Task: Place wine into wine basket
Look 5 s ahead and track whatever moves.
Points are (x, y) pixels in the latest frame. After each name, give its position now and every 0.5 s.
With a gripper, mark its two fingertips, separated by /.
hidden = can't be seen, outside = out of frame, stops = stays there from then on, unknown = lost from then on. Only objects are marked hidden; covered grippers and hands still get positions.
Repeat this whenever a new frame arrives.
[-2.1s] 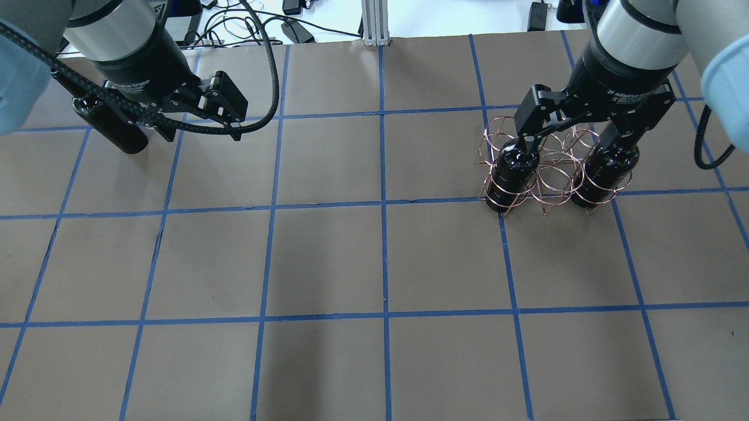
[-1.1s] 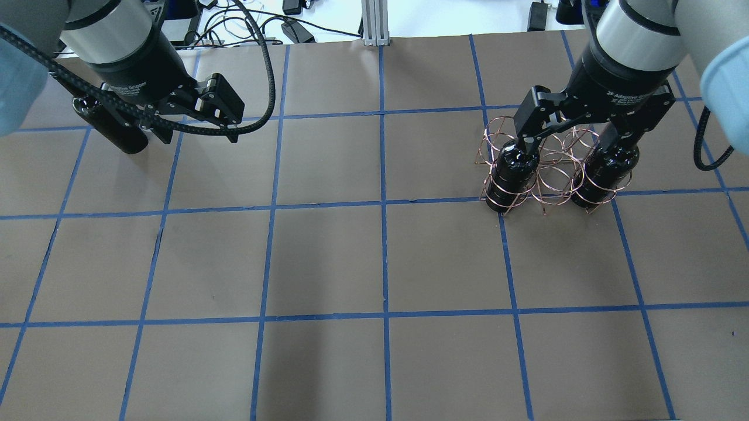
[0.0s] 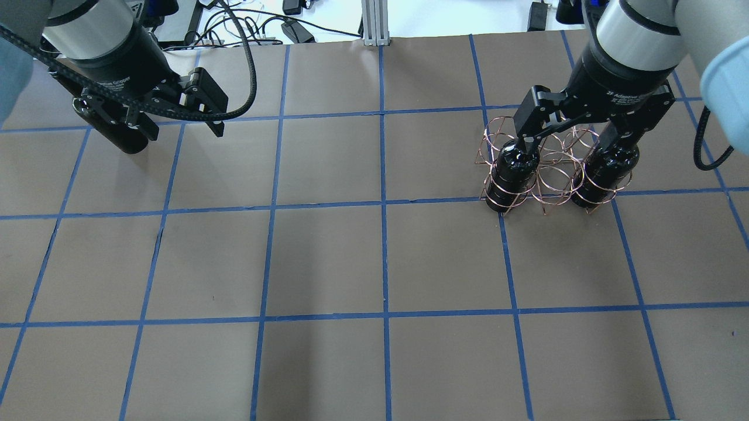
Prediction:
dark wine bottle: (105, 115) (105, 115) (105, 115) (105, 115) (105, 115) (105, 115) (105, 115) (105, 115) (105, 115) (119, 112) (141, 108)
robot's left gripper: (159, 135)/(219, 132) (151, 133)/(210, 128) (96, 111)/(151, 106) (29, 79)/(82, 76) (18, 76)/(67, 72) (23, 78)/(69, 74) (32, 77)/(77, 72) (39, 78)/(82, 73) (56, 84)/(78, 82) (60, 82)/(75, 81) (71, 73)/(87, 71)

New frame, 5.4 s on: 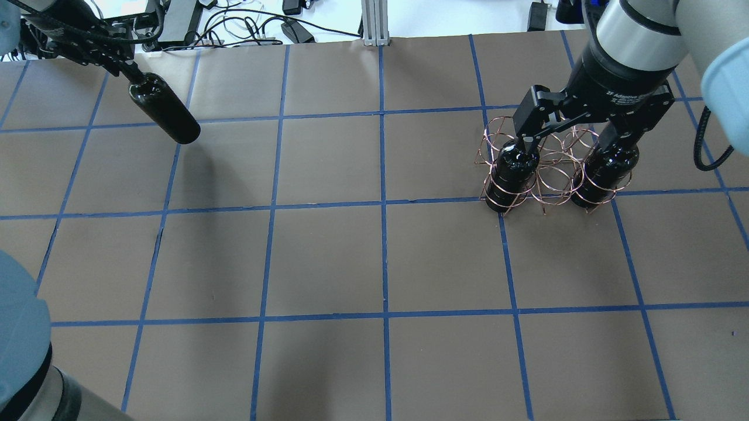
dark wine bottle: (160, 104) (218, 122) (275, 140) (308, 165) (313, 187) (312, 193) (316, 199) stops
robot's left gripper: (119, 71)/(134, 69) (190, 85)/(207, 83) (250, 102)/(267, 100) (287, 144)/(305, 143) (287, 163)/(305, 163) (290, 169)/(308, 168) (276, 171)/(315, 167) (228, 134)/(286, 125) (144, 106)/(202, 92) (71, 111)/(127, 100) (64, 117)/(118, 106)
robot's right gripper: (530, 146)/(597, 145) (530, 146)/(598, 144) (530, 146)/(598, 145) (530, 146)/(598, 145) (530, 147)/(598, 145) (530, 147)/(598, 145) (530, 146)/(598, 144) (510, 139)/(579, 139) (404, 141)/(470, 145) (299, 149)/(356, 160) (271, 168)/(323, 180)

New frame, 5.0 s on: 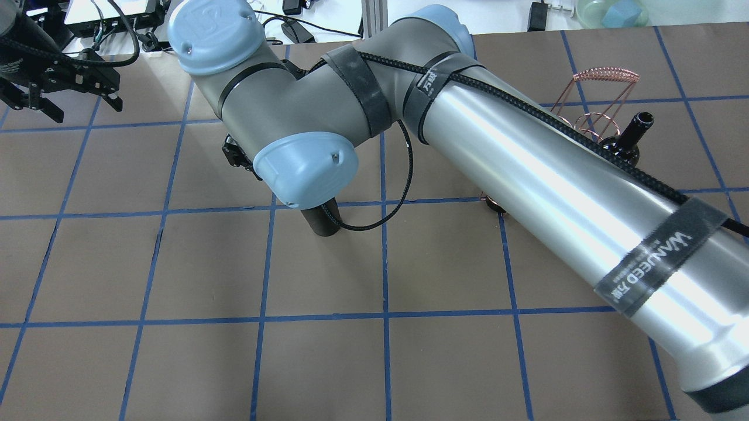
dark wine bottle: (316, 199) (316, 199) (316, 199) (316, 199) (315, 199) (313, 199) (310, 197) (324, 190) (424, 185) (532, 177) (559, 158)
robot's left gripper: (64, 117)/(118, 107) (65, 118)/(119, 108) (67, 120)/(121, 110) (69, 124)/(123, 114) (68, 124)/(122, 114) (68, 124)/(122, 114) (69, 124)/(123, 114) (76, 131)/(129, 121) (91, 131)/(144, 121) (133, 122)/(189, 115) (167, 128)/(224, 123)
robot's right gripper: (272, 168)/(322, 180) (291, 166)/(341, 173) (295, 156)/(341, 164) (290, 158)/(331, 167) (293, 166)/(325, 172) (302, 171)/(319, 175) (299, 171)/(316, 175) (305, 163)/(323, 167) (401, 144)/(424, 146) (565, 134)/(592, 131) (623, 99)/(649, 97)

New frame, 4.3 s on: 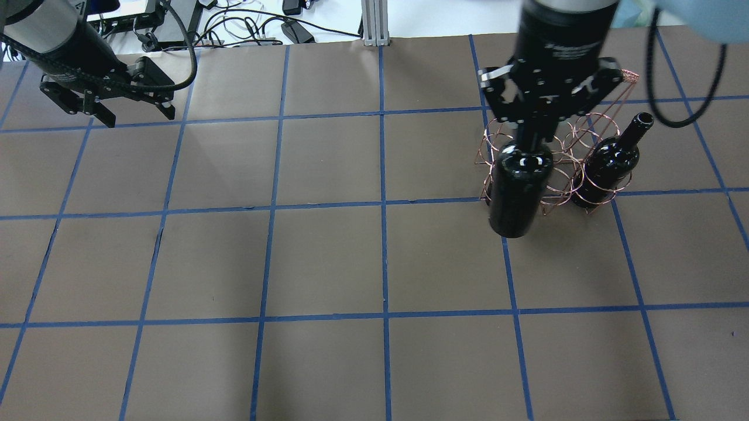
dark wine bottle: (522, 184) (549, 165) (577, 145) (590, 135) (587, 134) (584, 134) (581, 137) (578, 143) (573, 151) (568, 159) (564, 164)
robot's left gripper: (117, 122)/(172, 115) (159, 124)/(217, 118) (167, 137)/(224, 133) (160, 137)/(219, 134) stops
robot's right gripper: (511, 137)/(537, 136) (622, 113)/(648, 110) (611, 99)/(635, 95) (599, 97)/(621, 93) (605, 98)/(626, 94) (602, 99)/(622, 96) (600, 101)/(620, 98) (596, 111)/(616, 107) (588, 122)/(607, 119) (582, 127)/(600, 124) (578, 134)/(596, 132)

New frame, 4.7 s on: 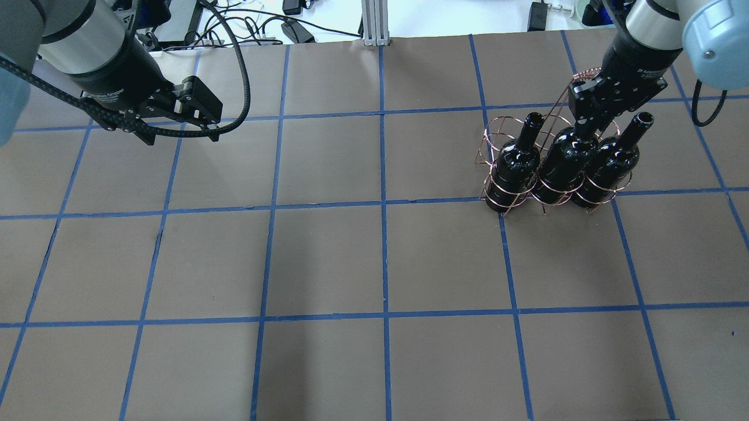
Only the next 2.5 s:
robot's left gripper: (156, 140)/(215, 136) (156, 139)/(215, 136) (155, 137)/(214, 134) (146, 131)/(208, 127) (126, 131)/(191, 130) (116, 127)/(184, 127)
robot's right gripper: (580, 129)/(598, 127) (575, 137)/(594, 135) (568, 117)/(619, 113) (532, 118)/(596, 117) (494, 132)/(559, 131) (507, 126)/(572, 124)

